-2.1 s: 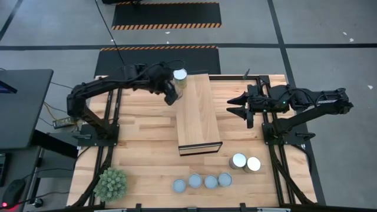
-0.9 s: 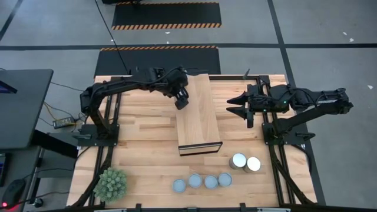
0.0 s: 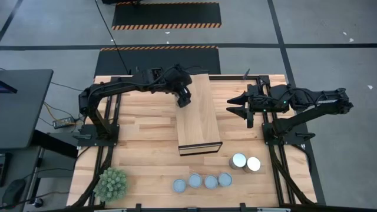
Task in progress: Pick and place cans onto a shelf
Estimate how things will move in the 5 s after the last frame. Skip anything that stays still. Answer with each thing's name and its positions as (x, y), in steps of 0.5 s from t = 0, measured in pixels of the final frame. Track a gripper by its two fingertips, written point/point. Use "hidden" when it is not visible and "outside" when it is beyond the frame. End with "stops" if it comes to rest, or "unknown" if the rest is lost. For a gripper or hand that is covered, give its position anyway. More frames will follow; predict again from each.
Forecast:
robot's left gripper: (185, 81)/(191, 94) (180, 90)/(180, 105) (182, 92)/(181, 102) (179, 85)/(180, 94) (180, 87)/(181, 96) (184, 131)/(183, 139) (185, 151)/(187, 160) (183, 150)/(186, 159) (174, 148)/(175, 158) (169, 146)/(169, 156) (168, 146)/(168, 156)
robot's right gripper: (226, 109)/(227, 102) (226, 109)/(227, 102) (226, 109)/(227, 102) (226, 109)/(227, 102) (226, 109)/(227, 102) (227, 112)/(227, 104) (232, 137)/(229, 129) (240, 156)/(238, 148) (239, 168)/(238, 156) (249, 171)/(249, 154) (251, 170)/(251, 153)

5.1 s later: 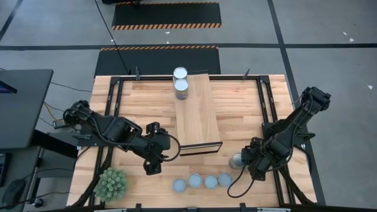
can with green label: hidden (252, 165) (252, 164) (245, 146) (238, 125) (230, 104) (212, 100) (206, 102) (205, 105) stops
robot's left gripper: (167, 146)/(168, 156) (167, 146)/(168, 156) (167, 146)/(168, 156) (166, 145)/(167, 155) (172, 143)/(172, 153) (179, 135)/(178, 146) (180, 113)/(181, 123) (172, 104)/(173, 114) (167, 104)/(168, 113) (160, 98)/(162, 107) (159, 97)/(161, 107)
robot's right gripper: (251, 171)/(251, 154) (251, 171)/(252, 155) (253, 172)/(253, 159) (257, 153)/(260, 140) (243, 129)/(249, 117) (232, 110)/(239, 98) (214, 107)/(216, 93) (209, 108)/(209, 95) (209, 112)/(209, 99) (206, 115)/(204, 101) (205, 114)/(200, 99)

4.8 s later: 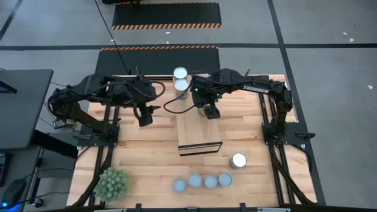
can with green label: (204, 108) (205, 109) (205, 110) (203, 109) (196, 106) (194, 105) (194, 105) (189, 103) (185, 102) stops
robot's right gripper: (205, 113)/(202, 98) (203, 115)/(199, 100) (217, 110)/(217, 94) (214, 112)/(214, 98) (201, 99)/(203, 85) (206, 107)/(207, 96) (202, 113)/(202, 102) (194, 109)/(194, 98) (193, 106)/(194, 95) (192, 99)/(194, 88) (198, 93)/(202, 82)

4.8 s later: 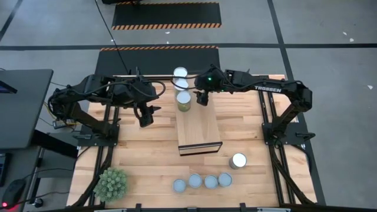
robot's left gripper: (159, 98)/(161, 108) (159, 103)/(161, 112) (176, 122)/(176, 132) (184, 139)/(184, 148) (183, 149)/(183, 158) (181, 148)/(180, 158) (179, 148)/(179, 158) stops
robot's right gripper: (194, 92)/(197, 81) (205, 100)/(208, 88) (220, 123)/(222, 111) (233, 142)/(236, 130) (241, 154)/(246, 141) (242, 158)/(245, 144) (240, 166)/(239, 150) (239, 167)/(239, 150) (237, 166)/(237, 149) (238, 168)/(238, 152) (238, 164)/(240, 151)

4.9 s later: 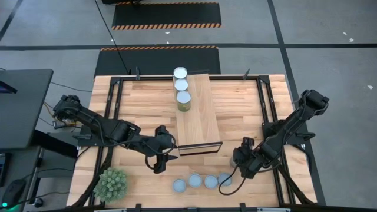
tall silver can: (238, 161) (231, 145) (223, 129) (216, 113) (207, 119) (205, 121) (206, 121) (206, 121) (206, 120) (203, 118) (201, 117)
robot's left gripper: (177, 148)/(178, 157) (177, 147)/(178, 156) (180, 136)/(181, 145) (180, 130)/(181, 139) (179, 131)/(181, 139) (179, 131)/(181, 139) (179, 131)/(181, 139) (179, 127)/(181, 136) (179, 124)/(181, 132) (179, 123)/(182, 131) (179, 120)/(183, 128)
robot's right gripper: (238, 165)/(239, 153) (239, 145)/(243, 132) (235, 125)/(238, 111) (218, 119)/(217, 104) (208, 126)/(205, 113) (208, 127)/(204, 112) (209, 125)/(205, 109) (214, 122)/(212, 105) (217, 124)/(216, 108) (207, 111)/(207, 96) (213, 109)/(213, 94)

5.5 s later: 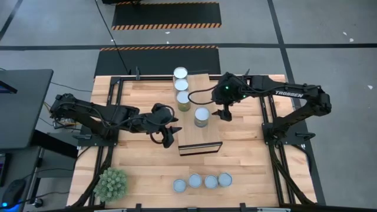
tall silver can: (201, 117) (194, 118) (194, 118) (193, 117) (187, 115) stops
robot's left gripper: (178, 120)/(182, 128) (178, 120)/(182, 128) (178, 120)/(181, 128) (177, 120)/(180, 128) (176, 125)/(179, 132) (176, 125)/(179, 132) (175, 129)/(179, 137) (173, 137)/(176, 146) (174, 146)/(175, 155) (175, 145)/(176, 154) (175, 142)/(176, 152)
robot's right gripper: (212, 115)/(211, 100) (201, 112)/(202, 98) (213, 117)/(213, 103) (202, 117)/(204, 102) (198, 116)/(201, 102) (194, 109)/(199, 96) (204, 108)/(208, 95) (207, 122)/(210, 108) (211, 140)/(215, 126) (221, 161)/(222, 147) (217, 180)/(218, 166)

